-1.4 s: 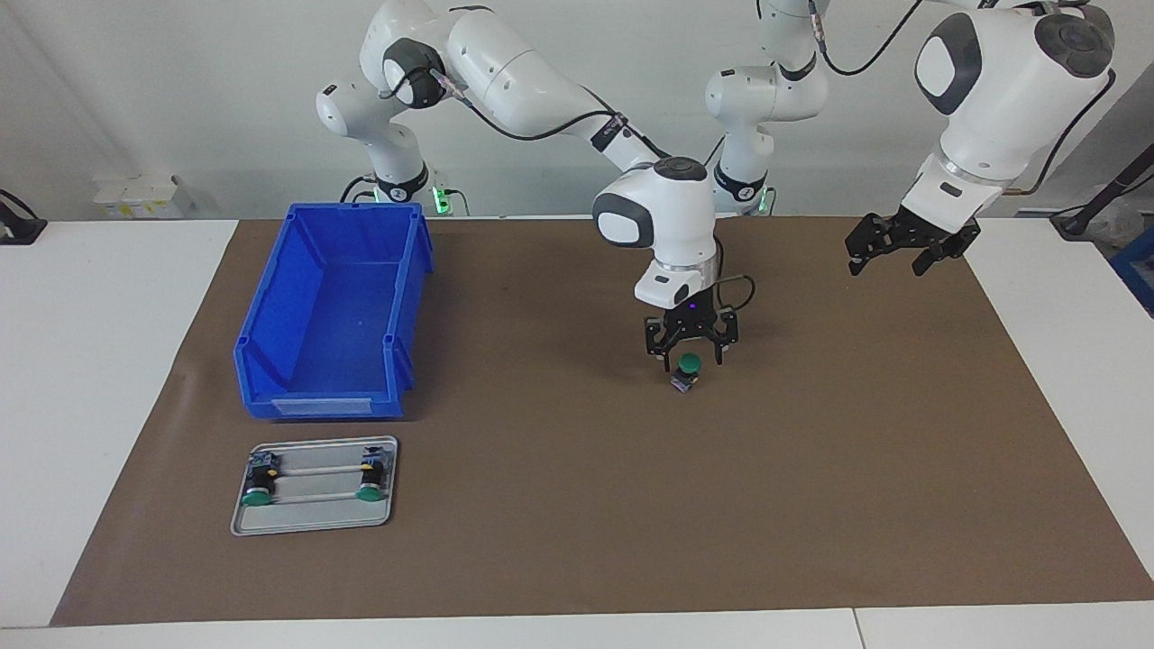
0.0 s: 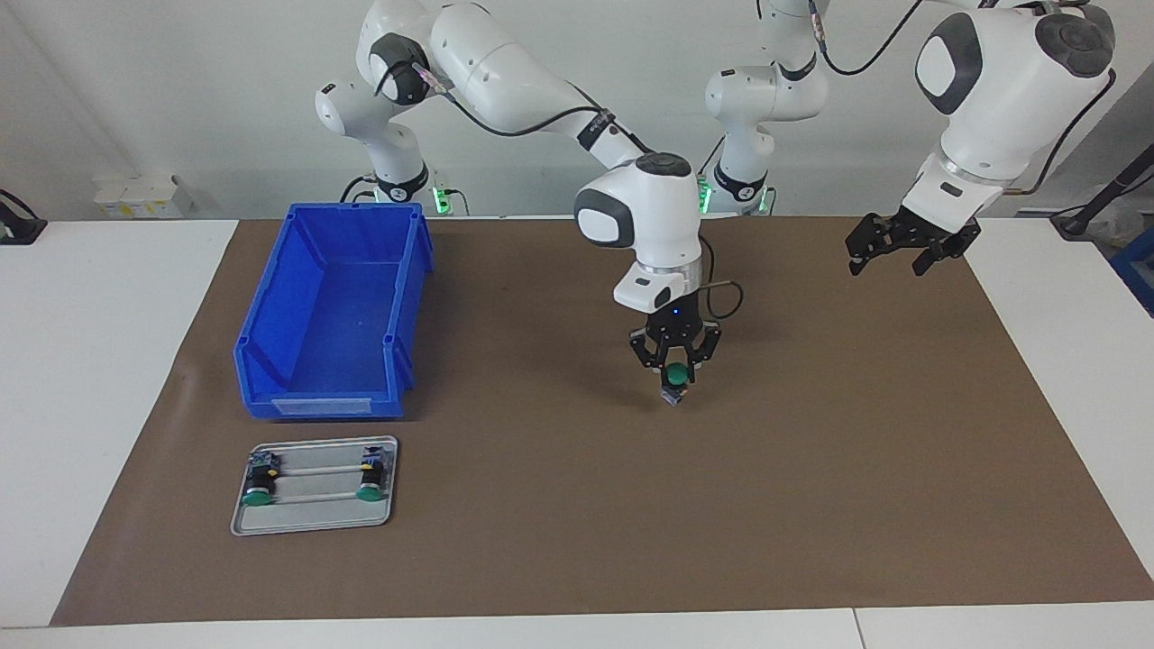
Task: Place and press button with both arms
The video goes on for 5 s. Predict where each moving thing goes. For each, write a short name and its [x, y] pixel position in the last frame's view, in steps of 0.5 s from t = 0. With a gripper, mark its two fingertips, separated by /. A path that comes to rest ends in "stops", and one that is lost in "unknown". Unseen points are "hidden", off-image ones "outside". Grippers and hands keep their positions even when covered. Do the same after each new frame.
green-capped push button: [674, 382] [505, 341] [362, 337] [326, 342] [341, 346] stops
robot's right gripper: [665, 384]/[688, 381] [496, 342]/[525, 339] [306, 337]/[333, 330] [323, 335]/[346, 329] [327, 349]/[349, 344] [304, 338]/[354, 333] [251, 271]/[310, 273] [200, 181]/[265, 191] [207, 188]/[269, 201] [203, 193]/[267, 203] [206, 202]/[272, 212]

